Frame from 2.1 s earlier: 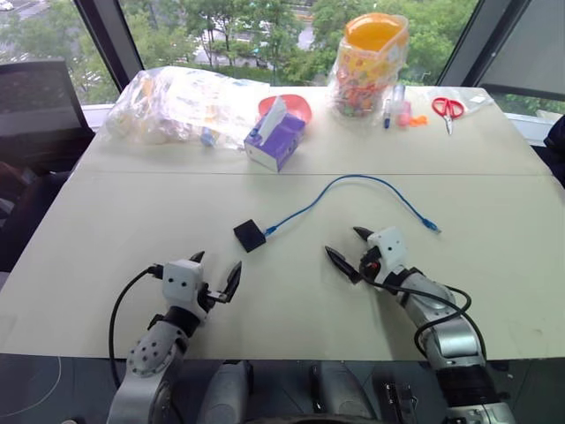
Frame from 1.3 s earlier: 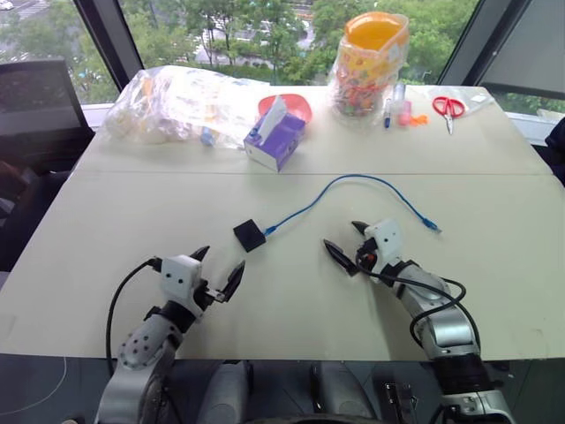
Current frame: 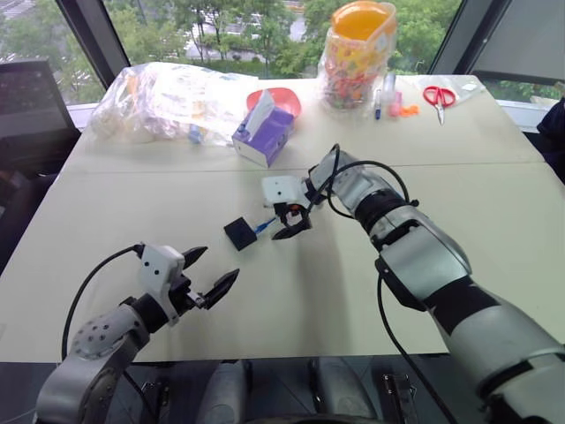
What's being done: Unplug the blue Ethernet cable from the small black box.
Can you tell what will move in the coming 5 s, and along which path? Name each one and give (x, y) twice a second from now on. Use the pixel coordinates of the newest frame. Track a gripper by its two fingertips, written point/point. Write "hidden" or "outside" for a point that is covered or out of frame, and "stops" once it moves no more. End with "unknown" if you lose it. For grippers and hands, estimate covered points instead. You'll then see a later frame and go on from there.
small black box: (241, 235) (236, 226) (250, 196) (274, 233) (267, 239) (260, 241) (257, 239) (254, 241) (245, 243) (242, 220) (251, 203)
blue Ethernet cable: (344, 172) (341, 177) (340, 185) (366, 206) (373, 221) (370, 233) (368, 240) (366, 244) (361, 246) (355, 242) (352, 234)
left gripper: (208, 246)/(239, 269) (190, 231)/(224, 254) (194, 183)/(227, 224) (222, 188)/(246, 235) (243, 208)/(259, 261) (249, 213)/(261, 254) (257, 223)/(265, 248) (260, 232)/(266, 247) (250, 233)/(256, 247) (243, 208)/(250, 222) (249, 189)/(257, 205)
right gripper: (266, 207)/(272, 238) (264, 223)/(265, 228) (282, 201)/(282, 205) (313, 232)/(313, 236) (311, 236)/(312, 241) (306, 236)/(307, 242) (302, 234)/(303, 239) (298, 231)/(301, 238) (291, 212)/(303, 234) (273, 175)/(289, 215) (257, 159)/(267, 200)

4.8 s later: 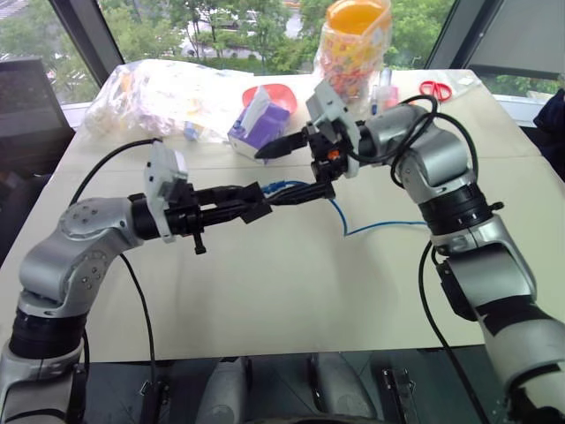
right gripper: (254, 157)/(266, 202) (261, 163)/(269, 197) (268, 168)/(273, 192) (267, 175)/(272, 194) (266, 183)/(269, 196) (264, 190)/(267, 198) (266, 190)/(269, 199) (269, 185)/(272, 196) (268, 181)/(274, 200) stops

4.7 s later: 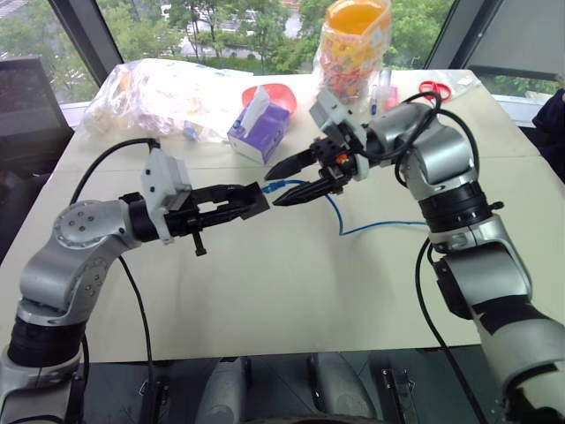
right gripper: (264, 179)/(272, 204) (266, 182)/(271, 200) (267, 184)/(270, 197) (264, 188)/(267, 200) (267, 189)/(269, 200) (267, 189)/(272, 208) (264, 178)/(271, 204) (264, 181)/(268, 200) (267, 185)/(267, 196) (267, 187)/(268, 198) (267, 193)/(268, 204)

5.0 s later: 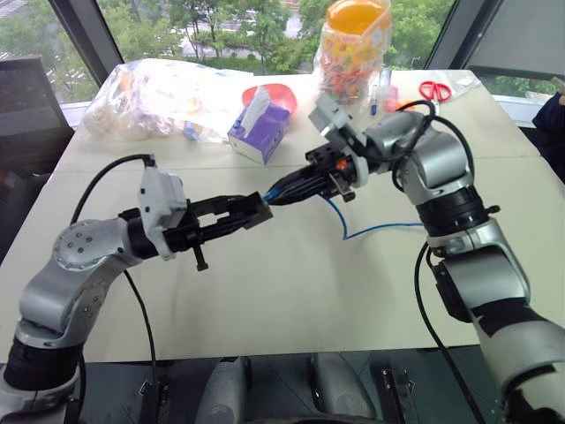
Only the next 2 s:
small black box: (253, 210) (250, 208) (247, 205) (263, 204) (268, 194)
blue Ethernet cable: (353, 236) (360, 235) (366, 233) (362, 235) (359, 236)
left gripper: (249, 197)/(257, 216) (247, 197)/(254, 212) (244, 196)/(252, 209) (260, 194)/(268, 207) (261, 191)/(278, 211)
right gripper: (267, 193)/(268, 204) (291, 186)/(290, 194) (316, 179)/(312, 185) (329, 138)/(310, 151) (318, 131)/(300, 139)

